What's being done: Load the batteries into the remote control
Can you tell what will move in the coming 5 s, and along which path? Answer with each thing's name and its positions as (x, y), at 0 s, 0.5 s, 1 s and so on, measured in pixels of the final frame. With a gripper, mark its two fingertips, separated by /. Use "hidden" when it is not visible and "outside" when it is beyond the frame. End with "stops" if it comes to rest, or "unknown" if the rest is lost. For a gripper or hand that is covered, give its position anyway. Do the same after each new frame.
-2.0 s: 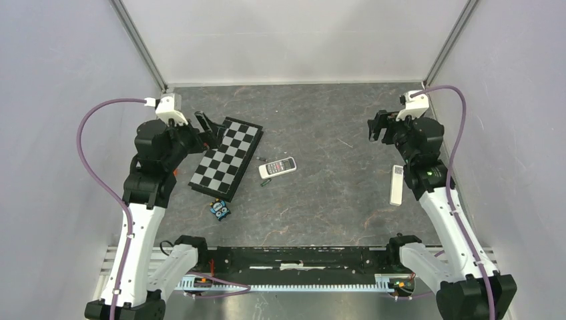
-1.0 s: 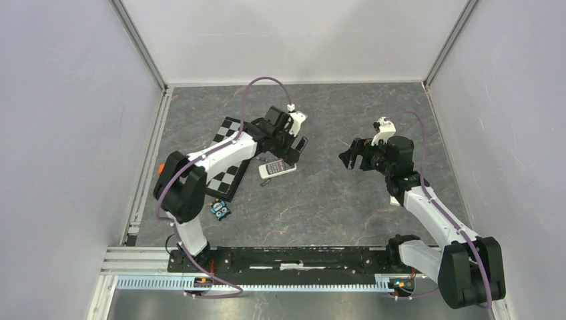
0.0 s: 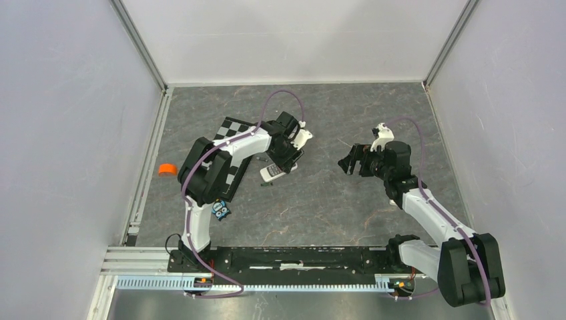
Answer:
white remote control: (279, 170) (295, 157) (296, 130) (306, 131) (306, 133) (301, 139) (299, 144) (296, 140) (297, 132) stops
white battery cover: hidden hidden hidden (305, 149) (304, 148) (304, 151) (306, 154) (306, 150) (311, 141) stops
green and black battery: (266, 185) (266, 192) (266, 198) stops
robot's left gripper: (280, 163)/(287, 171) (295, 151)/(303, 159) (295, 122)/(304, 128) (307, 123)/(311, 127) (306, 125)/(309, 131) (293, 128)/(304, 130) (293, 147)/(301, 146) (294, 145)/(296, 145) (293, 134)/(295, 134) stops
robot's right gripper: (339, 162)/(358, 161) (334, 166)/(351, 164) (308, 185)/(318, 175) (299, 160)/(304, 149) (296, 153)/(296, 146) (297, 155)/(307, 145) (300, 162)/(310, 150) (303, 158)/(320, 142) (307, 141)/(314, 139) (313, 139)/(313, 138) (312, 142)/(314, 140)

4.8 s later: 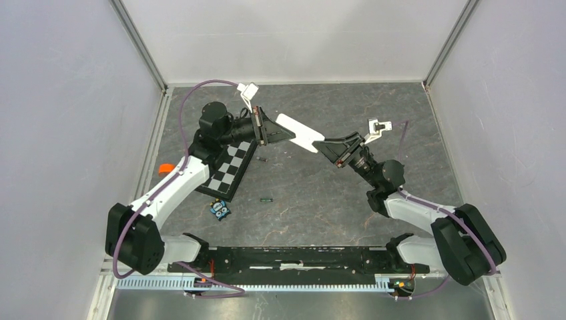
white remote control: (300, 133) (296, 136) (293, 142) (276, 147) (263, 149) (261, 158) (249, 151) (231, 141) (216, 141) stops
white battery cover: (316, 141) (310, 145) (307, 149) (314, 177) (319, 188) (320, 188) (320, 188) hidden hidden hidden (322, 189)
robot's left gripper: (294, 134)/(294, 134) (290, 138)/(291, 138) (289, 145)/(291, 145) (273, 151)/(276, 151) (259, 152)/(262, 152) (257, 158)/(259, 160) (246, 155)/(249, 157) (226, 142)/(230, 142) (213, 145)/(217, 145) stops
robot's right gripper: (314, 142)/(315, 140) (311, 146)/(312, 145) (308, 147)/(308, 147) (313, 174)/(313, 174) (321, 184)/(331, 184) (293, 189)/(301, 179) (276, 186)/(282, 180) (264, 195)/(275, 195) (255, 194)/(267, 199) (262, 195)/(271, 199) (265, 194)/(269, 195)

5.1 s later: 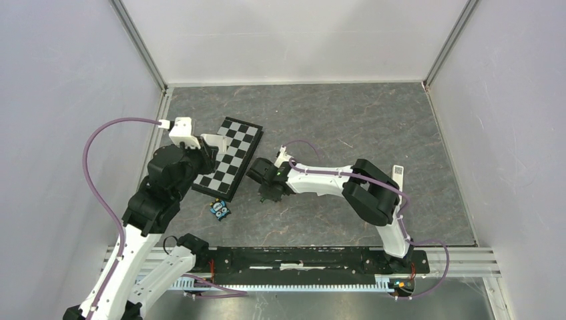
white remote control: (213, 142) (209, 144) (231, 150) (253, 157) (254, 157) (264, 151) (275, 137) (275, 130) (274, 128) stops
green and black battery: (264, 198) (266, 196) hidden hidden (310, 181) hidden (296, 134) (292, 129) (291, 127) stops
robot's left gripper: (212, 147)/(216, 147) (208, 147)/(212, 147) (229, 153)/(232, 153) (251, 157)/(254, 157) (252, 161)/(255, 161) (262, 155)/(264, 154) (274, 140)/(275, 139) (275, 134)/(276, 133) stops
robot's right gripper: (265, 194)/(269, 195) (269, 194)/(269, 194) (305, 185)/(305, 185) (315, 178)/(316, 178) (311, 176)/(312, 176) (315, 166)/(315, 166) (300, 128)/(300, 128) (294, 120)/(294, 120) (293, 118)/(293, 118) stops

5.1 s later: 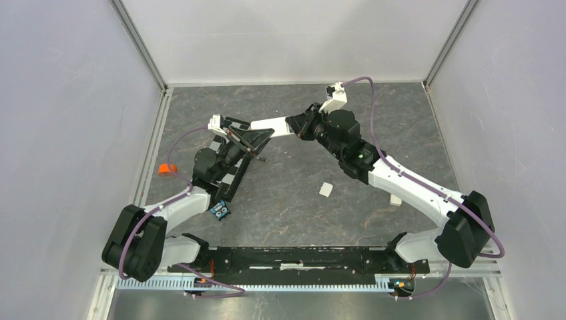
robot's right gripper: (289, 118)/(290, 118) (290, 112)/(291, 112) (288, 110)/(293, 110) (282, 109)/(293, 110) (299, 108)/(318, 116) (286, 114)/(298, 129) (285, 106)/(292, 119) (281, 104)/(287, 116) (285, 108)/(287, 113) (283, 103)/(289, 115) (294, 109)/(298, 115)

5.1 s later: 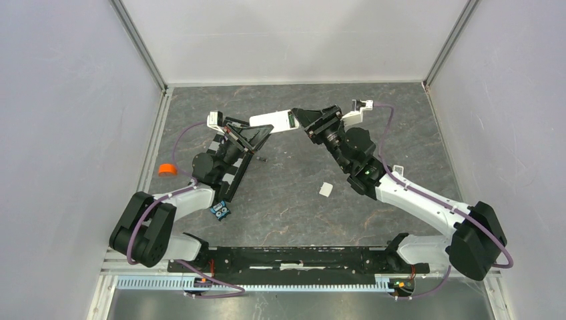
white remote control: (274, 122) (273, 121) (273, 120) (273, 120) (272, 121) (271, 119) (267, 125) (257, 135) (226, 138) (216, 140) (217, 140)
green and black battery: (292, 119) (291, 118) (291, 118) (290, 118) (289, 118) (287, 118) (283, 123) (271, 134) (240, 135) (228, 137) (229, 138)
robot's left gripper: (273, 125)/(273, 125) (273, 125)/(272, 124) (273, 124)/(272, 123) (273, 124)/(272, 123) (272, 125)/(271, 124) (271, 124)/(270, 124) (271, 129)/(271, 128) (260, 139)/(262, 138) (221, 140)/(223, 138) (216, 145)/(218, 143) (216, 144)/(219, 142)
robot's right gripper: (294, 108)/(299, 115) (292, 109)/(297, 114) (291, 112)/(293, 114) (290, 111)/(297, 115) (293, 115)/(299, 116) (291, 117)/(293, 117) (291, 124)/(294, 123) (295, 120)/(306, 117) (269, 157)/(283, 147) (255, 157)/(261, 150) (257, 159)/(258, 158)

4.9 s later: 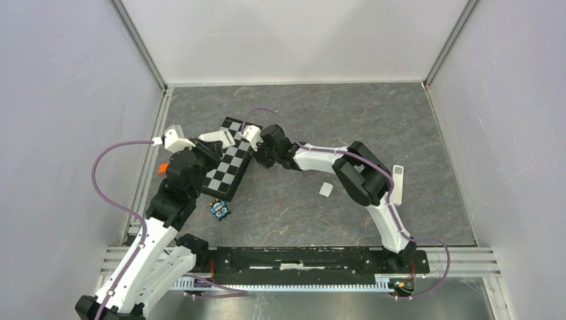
white remote control: (217, 140) (217, 139) (218, 139) (219, 137) (208, 142) (194, 149) (197, 151) (195, 151) stops
green and black battery: (228, 138) (230, 138) (231, 137) (232, 136) (220, 140) (206, 145) (210, 148) (208, 149) stops
robot's left gripper: (216, 143)/(219, 142) (217, 144)/(220, 142) (218, 143)/(220, 141) (218, 140)/(221, 138) (204, 145)/(207, 143) (194, 153)/(197, 151) (198, 156)/(201, 154) (195, 156)/(198, 155) stops
robot's right gripper: (258, 160)/(260, 157) (261, 164)/(261, 164) (282, 185)/(282, 185) (283, 187)/(286, 177) (276, 170)/(288, 171) (280, 177)/(287, 181) (285, 181)/(290, 184) (286, 180)/(291, 183) (277, 169)/(287, 176) (281, 168)/(289, 174) (283, 171)/(287, 173)

